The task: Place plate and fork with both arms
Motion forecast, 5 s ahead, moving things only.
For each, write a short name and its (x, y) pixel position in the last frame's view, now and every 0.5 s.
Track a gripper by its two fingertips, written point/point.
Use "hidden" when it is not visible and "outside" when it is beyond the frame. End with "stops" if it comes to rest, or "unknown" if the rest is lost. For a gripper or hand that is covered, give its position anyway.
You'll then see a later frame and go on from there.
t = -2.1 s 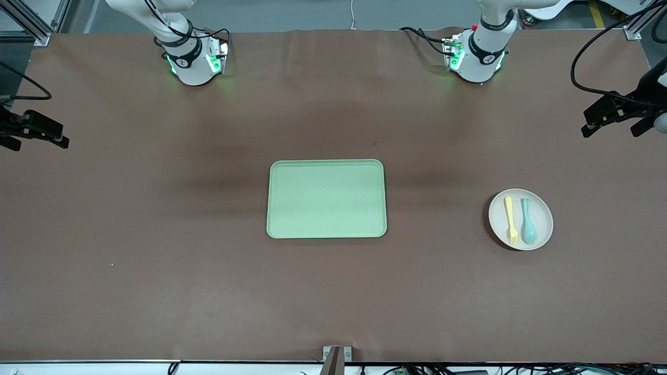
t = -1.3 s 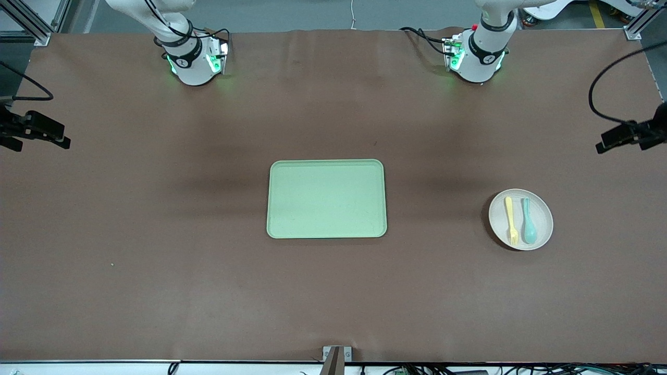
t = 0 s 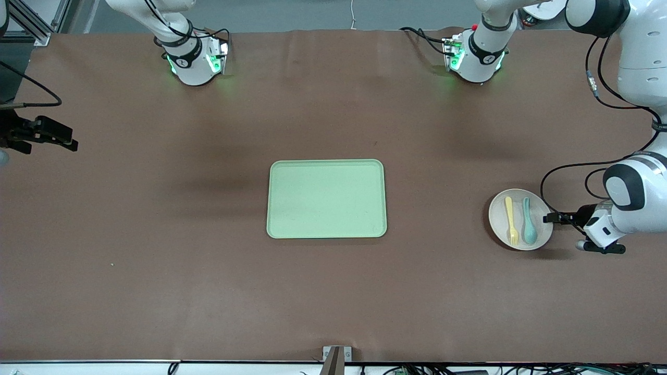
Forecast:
round beige plate: (521, 220) (521, 220) (520, 222) (510, 228) (475, 234) (421, 231) (364, 218) (348, 210) (345, 205) stops
yellow fork: (511, 220) (511, 220) (511, 223) (502, 230) (467, 235) (415, 232) (359, 218) (343, 211) (340, 206) stops
teal spoon: (528, 221) (528, 221) (528, 223) (519, 229) (484, 235) (431, 232) (375, 218) (358, 210) (354, 205) stops
robot's left gripper: (545, 221)/(562, 222) (546, 222)/(551, 223) (547, 223)/(549, 223) (545, 232)/(546, 233) (521, 241)/(522, 241) (450, 232)/(451, 232) (393, 216)/(394, 216) (374, 209)/(375, 209) (372, 203)/(373, 203) (368, 201)/(377, 202) (387, 224)/(412, 224)
robot's right gripper: (31, 149)/(75, 147) (32, 150)/(75, 147) (31, 150)/(74, 148) (37, 151)/(80, 148) (94, 163)/(135, 158) (149, 170)/(185, 163) (200, 173)/(235, 168) (244, 182)/(277, 180) (273, 186)/(304, 182) (293, 190)/(322, 185) (312, 192)/(339, 187)

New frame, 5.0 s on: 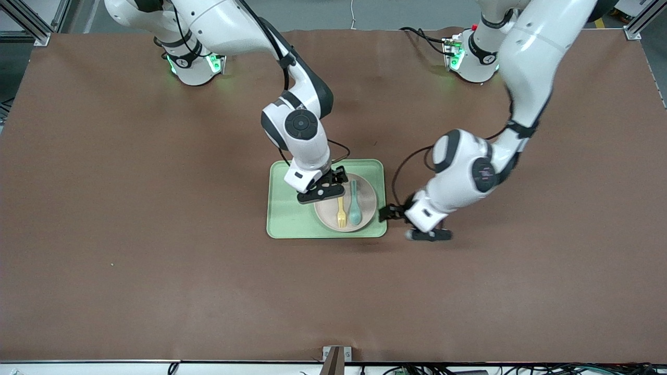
yellow fork: (341, 204) (341, 204) (341, 204) (340, 204) (337, 202) (318, 202) (287, 214) (291, 210) stops
robot's left gripper: (382, 221)/(406, 222) (458, 243)/(485, 240) (523, 197)/(558, 192) (553, 147)/(592, 144) (570, 146)/(614, 147) (568, 152)/(614, 156) (564, 151)/(609, 155) (565, 152)/(610, 156) (566, 153)/(612, 157) (581, 140)/(630, 144) (579, 141)/(628, 145)
robot's right gripper: (311, 192)/(338, 186) (322, 192)/(348, 187) (328, 192)/(347, 189) (333, 193)/(340, 192) (334, 188)/(341, 187) (311, 188)/(318, 189) (284, 198)/(290, 198) (289, 194)/(296, 195) (285, 190)/(300, 192) (261, 188)/(290, 192) (144, 157)/(178, 161)

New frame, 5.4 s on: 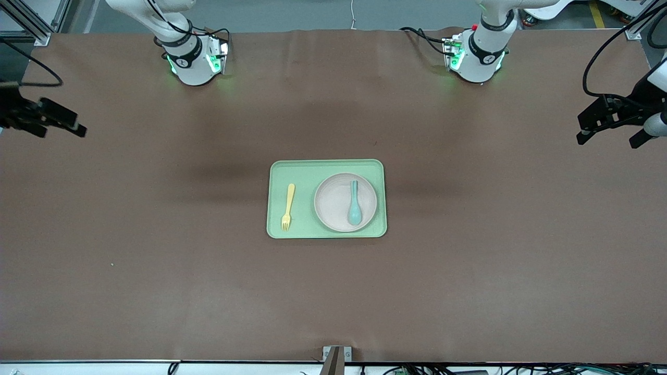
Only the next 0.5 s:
robot's right gripper: (47, 133)/(84, 133) (11, 127)/(58, 126)

